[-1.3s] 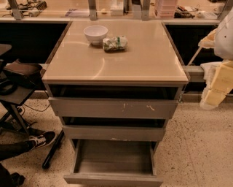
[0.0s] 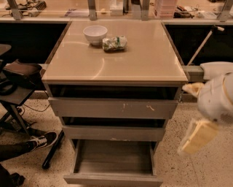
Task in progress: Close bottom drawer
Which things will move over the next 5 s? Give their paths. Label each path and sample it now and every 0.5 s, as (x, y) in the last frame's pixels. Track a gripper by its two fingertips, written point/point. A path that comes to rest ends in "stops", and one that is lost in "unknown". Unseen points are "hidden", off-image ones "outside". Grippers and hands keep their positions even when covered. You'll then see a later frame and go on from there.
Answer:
robot gripper with yellow fingers: (183, 87)/(182, 153) (172, 129)/(165, 178) (167, 146)/(158, 186) (164, 152)/(155, 186) (159, 161)/(148, 186) (154, 170)/(141, 186) (153, 172)/(142, 186) (156, 174)/(147, 186) (169, 182)/(159, 186) (164, 184)/(156, 186) (157, 186)/(149, 186)

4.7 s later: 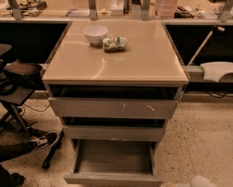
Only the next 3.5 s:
gray wooden drawer: (114, 163) (114, 163) (114, 163) (114, 158) (114, 154) (114, 151) (114, 150) (114, 148)
robot gripper with yellow fingers: (162, 184)/(154, 186) (153, 186)/(146, 186) (143, 185)/(138, 186) (142, 177)/(139, 186) (142, 169)/(139, 186) (139, 161)/(138, 186) (136, 154)/(135, 180) (135, 150)/(133, 174)

